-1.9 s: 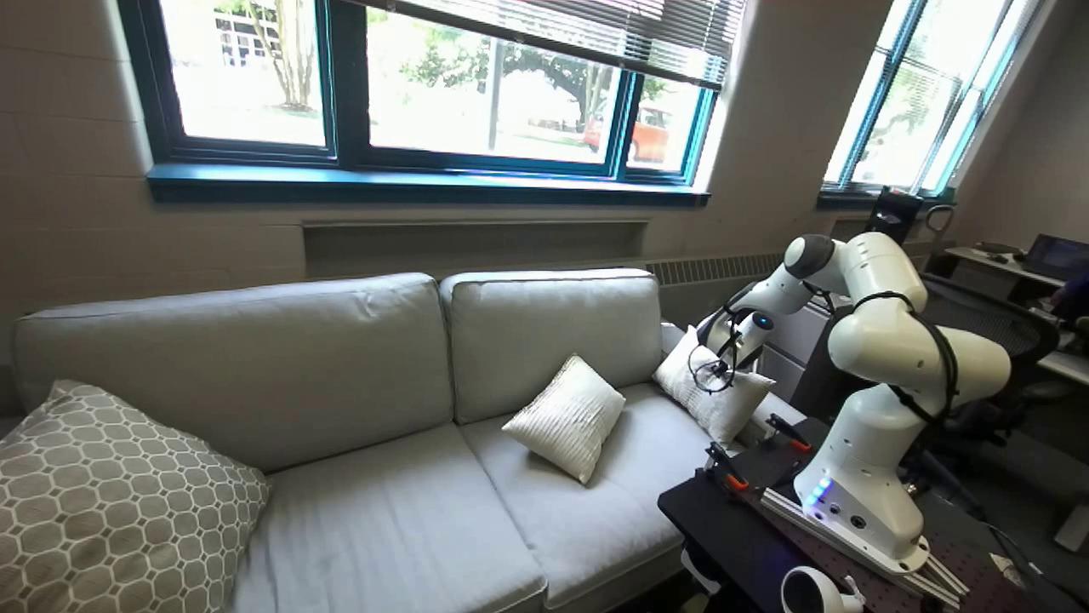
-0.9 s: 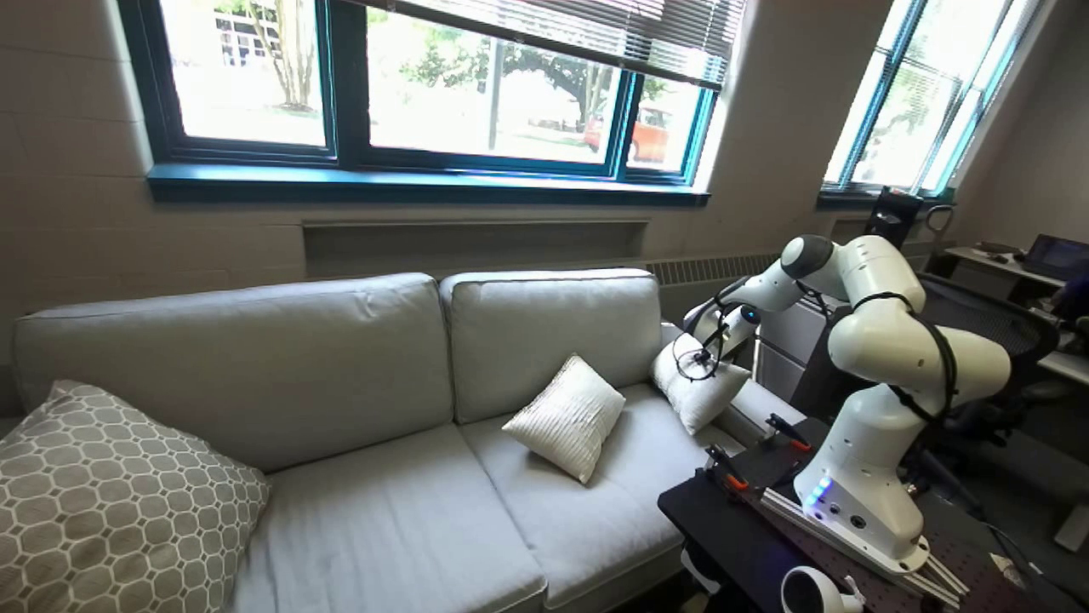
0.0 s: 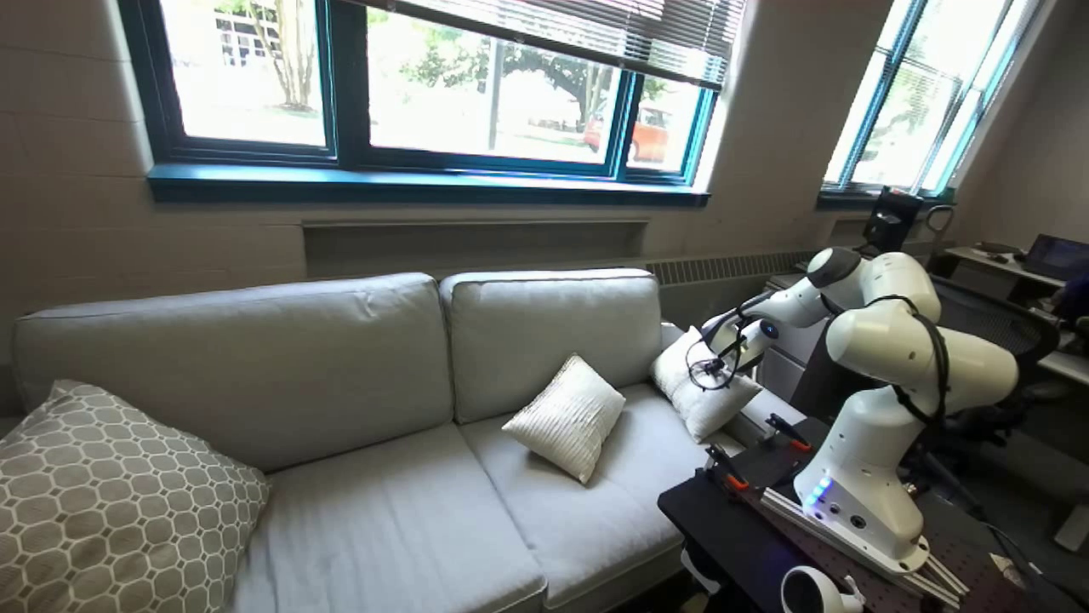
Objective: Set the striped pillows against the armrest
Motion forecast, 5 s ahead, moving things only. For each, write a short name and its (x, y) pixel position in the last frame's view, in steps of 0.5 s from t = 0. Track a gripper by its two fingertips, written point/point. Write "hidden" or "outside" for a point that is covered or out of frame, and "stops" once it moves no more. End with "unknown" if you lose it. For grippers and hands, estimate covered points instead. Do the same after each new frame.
gripper: (708, 373)/(709, 372) (724, 373)/(725, 372) (726, 369)/(738, 365) (721, 350)/(740, 342) (711, 318)/(728, 308) (679, 303)/(694, 291) (634, 320)/(645, 305) (606, 345)/(614, 327) (611, 341)/(620, 325) (602, 311)/(611, 301) (562, 354)/(564, 339)

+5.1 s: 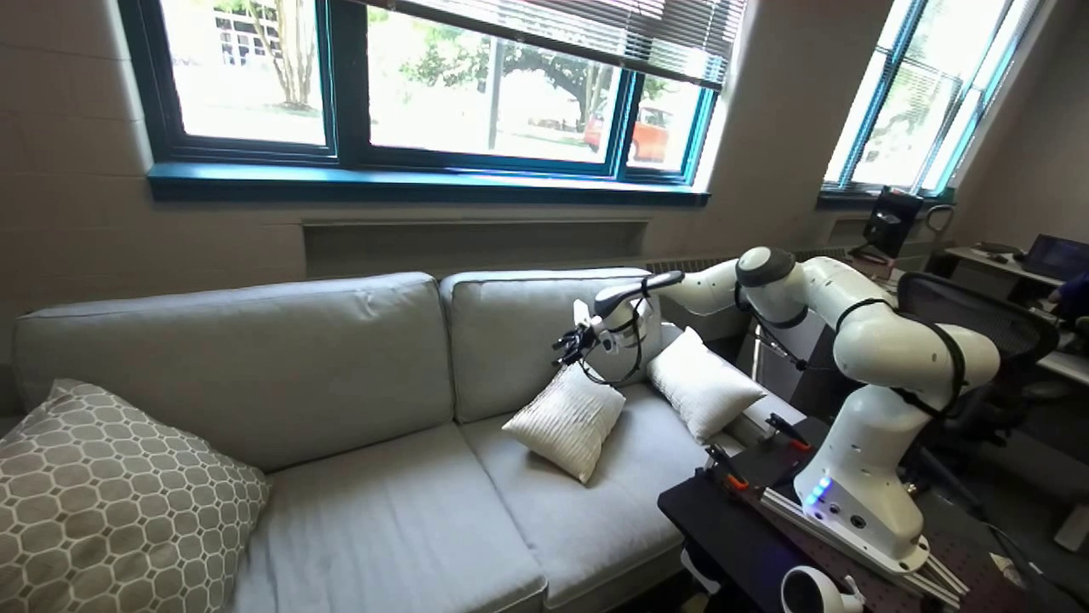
gripper: (554, 366)/(554, 350) (555, 390)/(548, 377) (597, 395)/(584, 389) (599, 388)/(584, 378) (580, 372)/(564, 357) (578, 381)/(563, 364) (579, 388)/(564, 373) (579, 396)/(563, 382) (576, 397)/(566, 389) (570, 392)/(569, 392) (563, 383)/(562, 382)

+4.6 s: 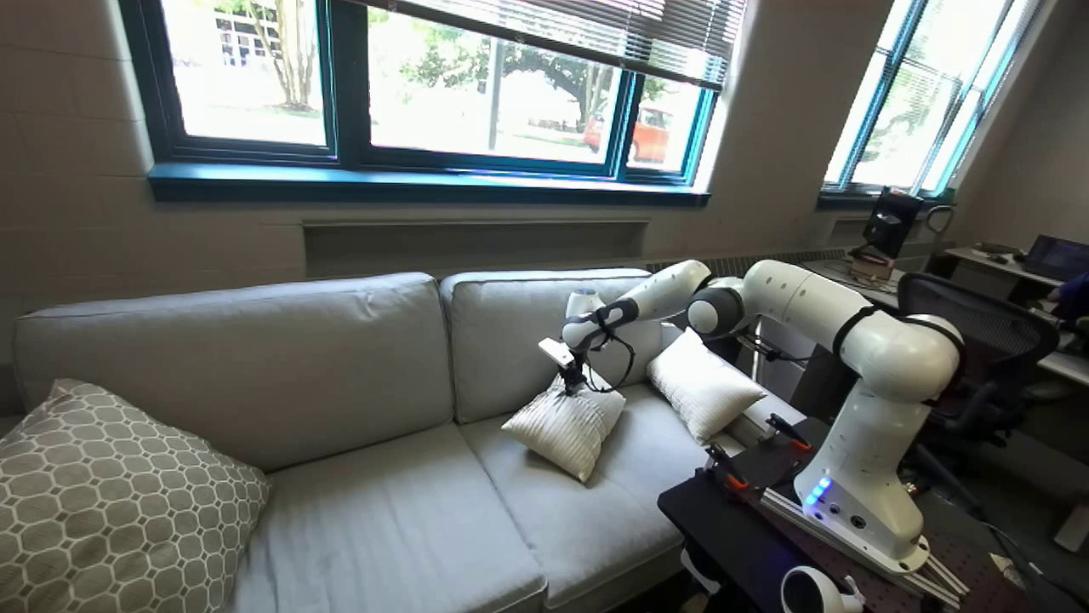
cream striped pillow: (567, 421) (557, 408) (554, 396) (562, 386) (573, 374) (578, 361) (575, 362) (578, 358) (602, 352) (630, 356) (651, 372)
gripper: (569, 392)/(568, 391) (560, 378)/(560, 378) (560, 361)/(560, 360) (568, 362)/(568, 361) (578, 357)/(579, 356) (576, 318)/(577, 317) (582, 312)/(582, 311) (583, 335)/(584, 334) (609, 321)/(610, 321) (644, 324)/(645, 324) (671, 348)/(673, 348)

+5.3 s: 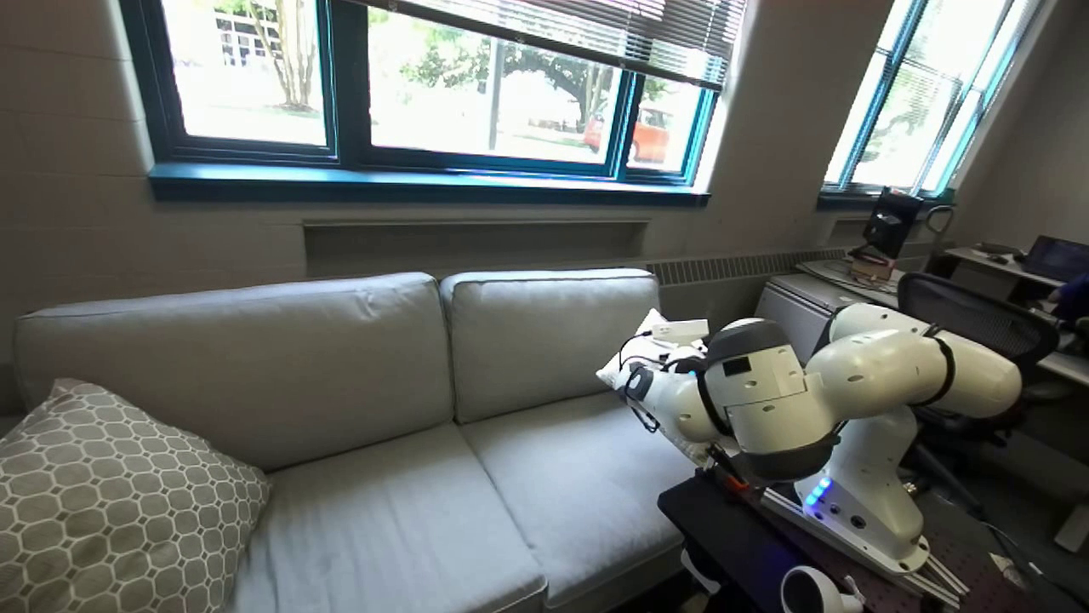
cream striped pillow: (665, 383) (671, 384) (678, 367) (691, 358) (702, 351) (695, 342) (684, 335) (674, 332) (665, 333) (650, 349) (634, 379)
gripper: (679, 353)/(681, 353) (687, 351)/(688, 350) (686, 332)/(687, 332) (699, 320)/(700, 320) (713, 323)/(714, 323) (705, 317)/(706, 317) (686, 305)/(687, 305) (666, 299)/(667, 299) (652, 313)/(652, 313) (629, 301)/(630, 301) (600, 269)/(601, 269)

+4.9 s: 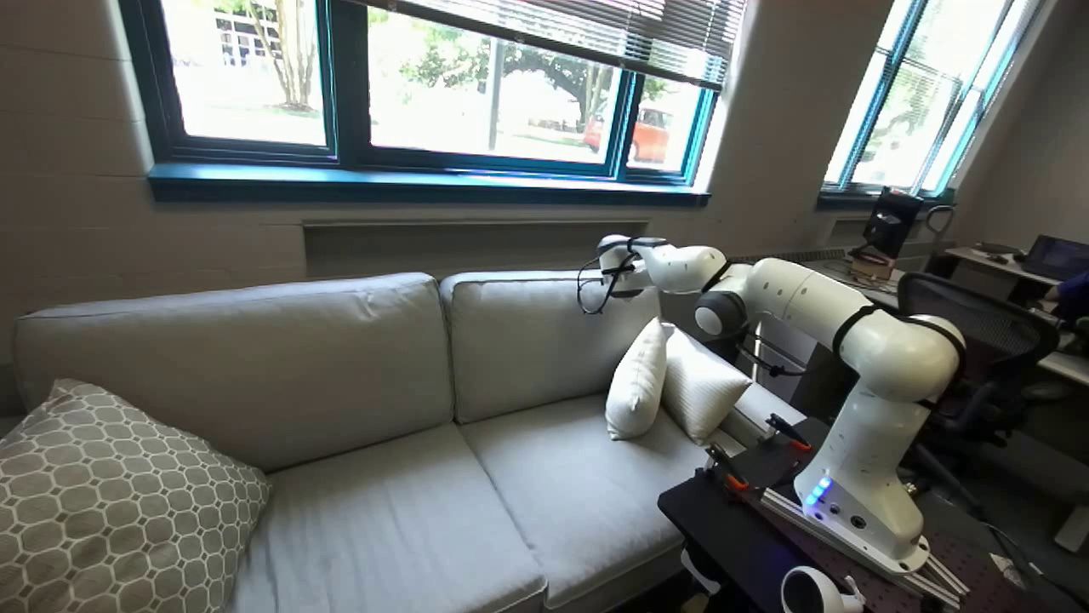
gripper: (606, 277)/(607, 277) (596, 270)/(596, 269) (582, 304)/(590, 300) (558, 324)/(571, 314) (553, 336)/(565, 320) (555, 336)/(566, 318) (561, 317)/(570, 295) (593, 321)/(596, 297) (591, 334)/(592, 310) (577, 351)/(574, 326) (596, 343)/(589, 319)

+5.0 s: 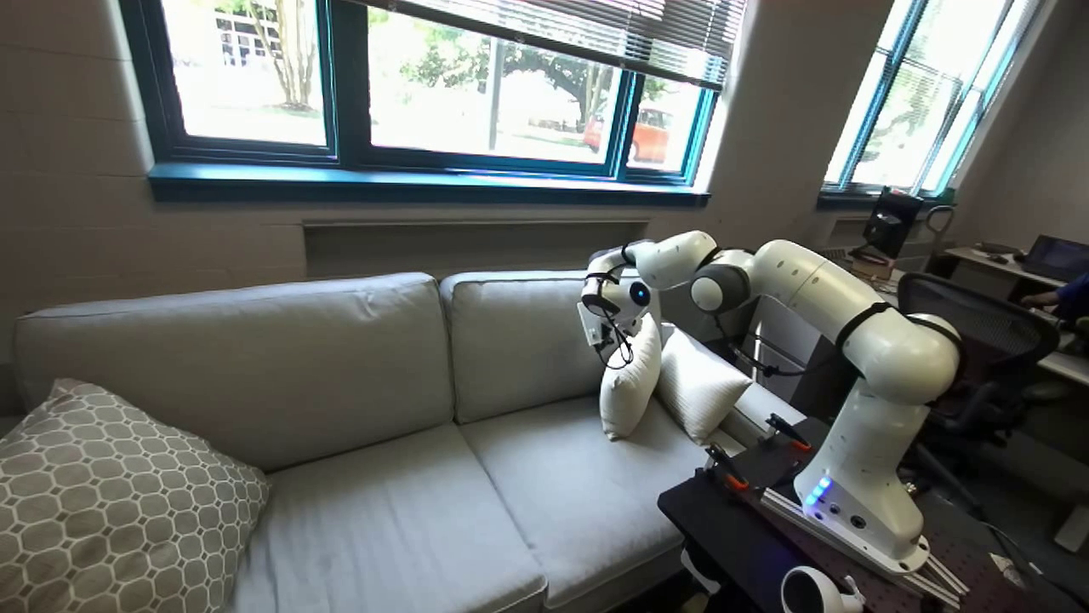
cream striped pillow: (630, 378) (630, 378) (629, 380) (628, 382) (628, 383) (628, 384) (628, 384) (628, 383) (641, 381) (664, 384) (682, 391)
gripper: (596, 343)/(589, 319) (627, 364)/(612, 343) (637, 370)/(620, 351) (623, 372)/(614, 360) (624, 387)/(614, 375) (627, 397)/(615, 383) (620, 391)/(617, 387) (619, 382)/(618, 380) (647, 378)/(647, 377) (692, 412)/(692, 410) (732, 427)/(732, 426)

